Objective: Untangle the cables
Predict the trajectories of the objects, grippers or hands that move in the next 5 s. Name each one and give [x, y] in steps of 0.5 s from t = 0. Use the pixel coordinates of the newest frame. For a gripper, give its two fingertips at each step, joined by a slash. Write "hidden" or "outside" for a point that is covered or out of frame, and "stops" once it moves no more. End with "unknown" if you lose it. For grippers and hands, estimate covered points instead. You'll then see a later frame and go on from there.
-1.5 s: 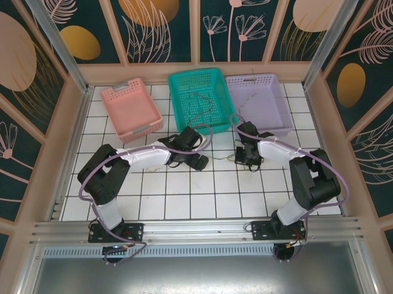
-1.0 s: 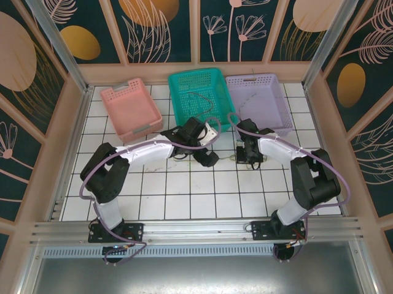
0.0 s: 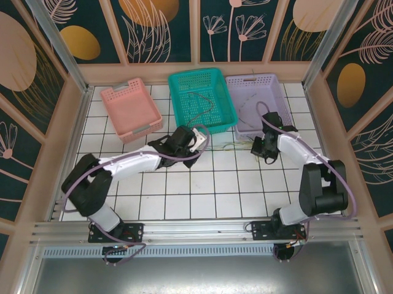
twisted yellow-green cable: [223, 149] [224, 149] [225, 149] [230, 138] [236, 126] [240, 122] [241, 121] [241, 120] [241, 122] [237, 114] [232, 105]
twisted yellow-green cable: [235, 145] [239, 145] [243, 144] [245, 138] [246, 131] [243, 132] [241, 133] [241, 133] [254, 137] [252, 141] [244, 144]
kinked yellow-green cable: [249, 148] [253, 149] [258, 151] [257, 146] [255, 141] [250, 138] [247, 138] [248, 137] [259, 141] [257, 145] [252, 147]
dark blue-green cable: [254, 143] [259, 144] [263, 145] [263, 145] [260, 144] [257, 142] [255, 142] [255, 142] [262, 145] stops
robot's left gripper: [195, 153]/[196, 154] [186, 156]/[187, 156] [183, 155]/[184, 156] [202, 146]/[203, 147] [212, 145]/[212, 146] [216, 143]/[217, 144] [217, 143]/[217, 143] [218, 142]/[219, 142] [213, 134]/[213, 134] [180, 122]/[181, 122] [188, 121]/[189, 121]
robot's right gripper: [258, 154]/[259, 154] [276, 151]/[277, 151] [285, 150]/[285, 150] [256, 149]/[257, 149] [251, 131]/[258, 138] [250, 123]/[250, 133] [246, 121]/[243, 129] [242, 119]/[240, 125] [252, 118]/[252, 118] [286, 121]/[286, 121] [243, 133]/[243, 133]

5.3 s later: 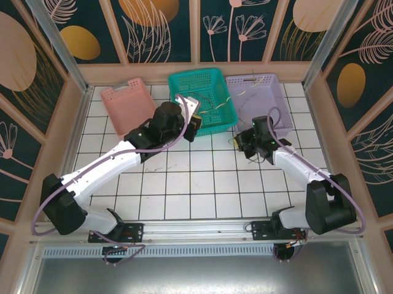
twisted yellow-green cable: [229, 99] [236, 102] [241, 108] [245, 114] [251, 116] [248, 112] [240, 110] [237, 113] [245, 110] [244, 109] [241, 109]
twisted yellow-green cable: [240, 146] [233, 149] stops
robot's left gripper: [198, 118]/[199, 119] [206, 119]/[207, 119] [213, 122]/[214, 123] [214, 126]/[215, 127] [227, 137]/[228, 138] [234, 136]/[235, 137] [231, 120]/[232, 120] [234, 120]/[235, 121] [200, 98]/[215, 96] [196, 118]/[206, 111] [201, 126]/[210, 121]
robot's right gripper: [235, 141]/[236, 142] [242, 133]/[243, 140] [244, 93]/[247, 103] [251, 105]/[251, 105] [257, 106]/[257, 106] [269, 83]/[279, 92] [254, 87]/[261, 98] [229, 107]/[230, 107] [247, 95]/[247, 95] [237, 93]/[238, 94] [233, 93]/[233, 94]

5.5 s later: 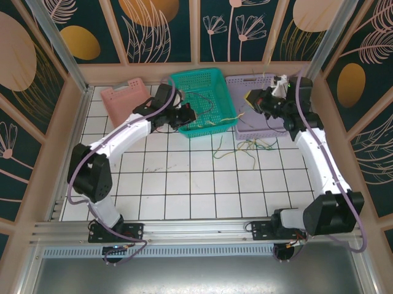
twisted yellow-green cable: [244, 111] [249, 113] [252, 115] [253, 94] [236, 89] [234, 91] [234, 92] [235, 96] [242, 108] [250, 108] [257, 109]
robot's left gripper: [194, 118]/[194, 118] [180, 111]/[180, 111] [178, 116]/[178, 116] [161, 113]/[162, 102] [180, 98]/[179, 83] [182, 109]/[183, 96] [182, 109]/[182, 103] [183, 106]/[183, 105] [188, 101]/[188, 101] [205, 85]/[205, 85] [197, 82]/[206, 77]
robot's right gripper: [245, 96]/[245, 97] [253, 108]/[253, 109] [259, 110]/[259, 111] [259, 81]/[259, 82] [232, 85]/[233, 85] [226, 86]/[226, 86] [228, 89]/[229, 89] [231, 91]/[231, 91] [240, 109]/[241, 109] [244, 120]/[244, 120] [286, 107]/[286, 107]

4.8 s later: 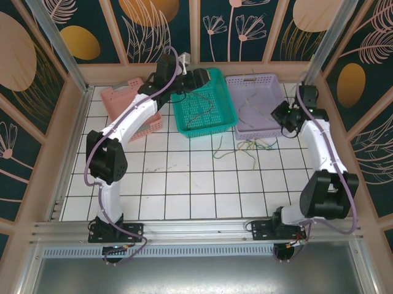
twisted yellow-green cable: [255, 107] [261, 111] [268, 114] [272, 116] stops
twisted yellow-green cable: [233, 149] [233, 149] [233, 149] [233, 149] [233, 149] [227, 149] [211, 148] [203, 147] [198, 151] [196, 151] [194, 145]
kinked yellow-green cable: [252, 150] [252, 150] [252, 150] [252, 150] [252, 150] [245, 149] [227, 147] [216, 148] [212, 151] [215, 157] [221, 155]
robot's left gripper: [200, 81]/[208, 77] [192, 87]/[201, 82] [190, 91]/[198, 85] [188, 95]/[197, 89] [184, 128]/[191, 123] [188, 135]/[196, 130] [184, 135]/[193, 129] [179, 149]/[188, 141] [181, 152]/[187, 148] [173, 143]/[173, 143] [155, 137]/[155, 136]
robot's right gripper: [275, 116]/[275, 117] [280, 107]/[280, 107] [267, 119]/[274, 123] [272, 99]/[282, 105] [254, 133]/[262, 138] [253, 148]/[254, 149] [233, 144]/[234, 144] [226, 145]/[227, 145] [223, 146]/[223, 146] [232, 148]/[233, 148] [241, 145]/[241, 146]

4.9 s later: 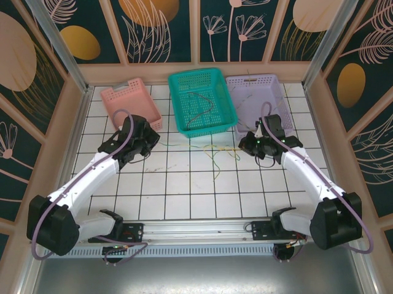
twisted yellow-green cable: [194, 146] [194, 138] [195, 142] [197, 146] [199, 146] [199, 147] [199, 148] [199, 140] [188, 133] [176, 122] [180, 105]
kinked yellow-green cable: [220, 157] [224, 146] [222, 152] [220, 157] [220, 156] [220, 159] [219, 161] [235, 152] [255, 152] [259, 157] [234, 151]
robot's left gripper: [155, 137]/[156, 137] [151, 127]/[151, 127] [152, 128]/[152, 128] [169, 128]/[170, 128] [175, 128]/[175, 128] [179, 129]/[180, 129] [181, 127]/[181, 127] [177, 126]/[178, 126] [153, 117]/[154, 117] [138, 101]/[139, 101] [145, 90]/[145, 89]
robot's right gripper: [241, 146]/[242, 146] [245, 140]/[246, 141] [236, 149]/[237, 149] [233, 152]/[241, 158] [233, 136]/[235, 145] [229, 143]/[229, 152] [230, 153]/[230, 159] [241, 150]/[241, 150] [277, 149]/[277, 149] [285, 146]/[285, 147] [250, 138]/[250, 139]

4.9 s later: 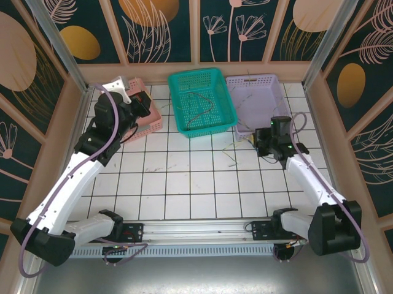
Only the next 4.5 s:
twisted yellow-green cable: [177, 108] [192, 91] [195, 90] [191, 95] [195, 101] [211, 103] [215, 106] [213, 110] [240, 104] [261, 88]
robot's left gripper: [145, 94]/[146, 93] [147, 75]/[147, 75] [161, 72]/[161, 72] [164, 77]/[164, 76] [166, 74]/[166, 74] [183, 86]/[183, 86] [184, 87]/[185, 87] [182, 79]/[182, 79] [204, 84]/[209, 79] [196, 83]/[206, 77]
robot's right gripper: [253, 138]/[253, 138] [246, 125]/[248, 138] [204, 90]/[204, 106] [196, 91]/[195, 96] [202, 97]/[202, 97] [219, 98]/[220, 101] [225, 99]/[227, 105] [227, 110]/[227, 110] [266, 106]/[266, 106] [303, 85]/[303, 85]

